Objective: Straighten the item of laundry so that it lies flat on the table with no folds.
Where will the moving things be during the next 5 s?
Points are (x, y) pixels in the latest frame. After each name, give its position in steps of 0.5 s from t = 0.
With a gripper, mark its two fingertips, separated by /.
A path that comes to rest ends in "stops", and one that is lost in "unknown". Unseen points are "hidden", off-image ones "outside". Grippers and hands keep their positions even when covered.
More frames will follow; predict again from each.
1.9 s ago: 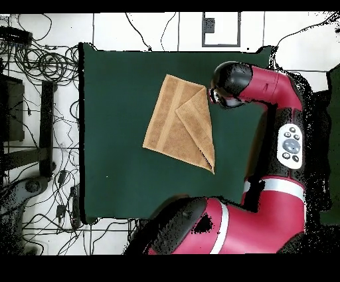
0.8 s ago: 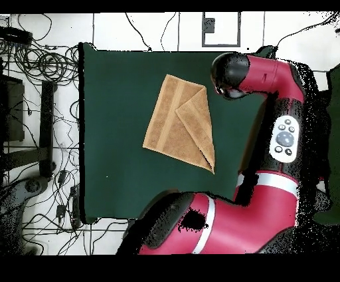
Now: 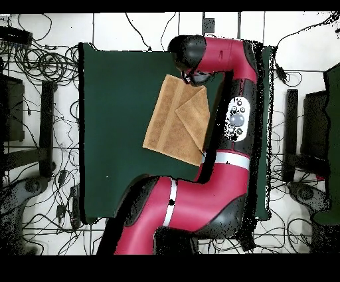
gripper: (204, 79)/(204, 79) (188, 92)/(188, 92) (191, 88)/(191, 88) (194, 79)/(194, 79) (196, 79)/(196, 79) (199, 81)/(199, 81) (196, 88)/(196, 88) (195, 90)/(195, 90) (205, 100)/(205, 100) stops

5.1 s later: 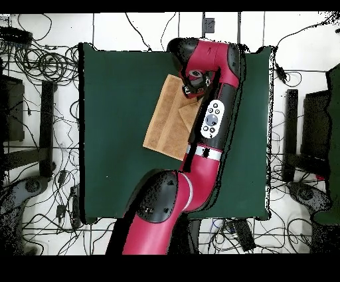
tan towel: (182, 121) (182, 123) (182, 125) (182, 125) (183, 124) (184, 124) (185, 124) (187, 125) (191, 126) stops
gripper: (203, 101)/(203, 101) (201, 113)/(201, 113) (198, 127)/(198, 127) (196, 126)/(196, 126) (197, 123)/(197, 123) (205, 121)/(205, 121) (213, 121)/(213, 121) (231, 121)/(231, 121) (259, 119)/(259, 119) (280, 116)/(280, 116) (279, 112)/(279, 112)

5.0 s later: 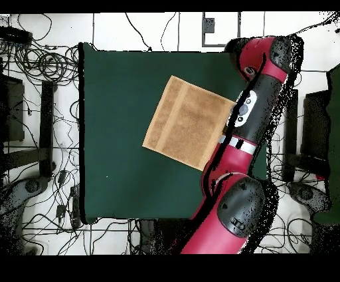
gripper: (279, 112)/(279, 112) (239, 89)/(239, 89) (217, 70)/(217, 70) (203, 52)/(203, 52) (195, 56)/(195, 56) (192, 81)/(192, 81) (190, 89)/(190, 89) (196, 92)/(196, 92) (200, 86)/(200, 86) stops

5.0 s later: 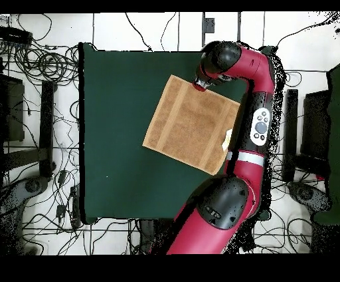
tan towel: (193, 126) (193, 126) (193, 126) (193, 126) (193, 126) (193, 126) (193, 126) (193, 126) (193, 119) (194, 112) (195, 101)
gripper: (201, 85)/(201, 85) (201, 85)/(201, 85) (201, 85)/(201, 85) (200, 87)/(200, 87) (198, 89)/(198, 89) (197, 92)/(197, 92) (198, 95)/(198, 95) (197, 94)/(197, 94) (198, 89)/(198, 89) (203, 71)/(203, 71) (202, 70)/(202, 70)

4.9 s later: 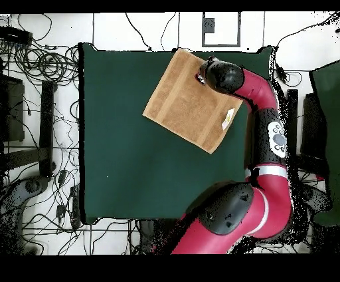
gripper: (203, 68)/(203, 68) (191, 80)/(191, 80) (194, 73)/(194, 73) (198, 61)/(198, 61) (196, 60)/(196, 60) (199, 66)/(199, 66) (200, 79)/(200, 79) (200, 84)/(200, 84) (202, 78)/(202, 78) (204, 74)/(204, 74) (204, 71)/(204, 71)

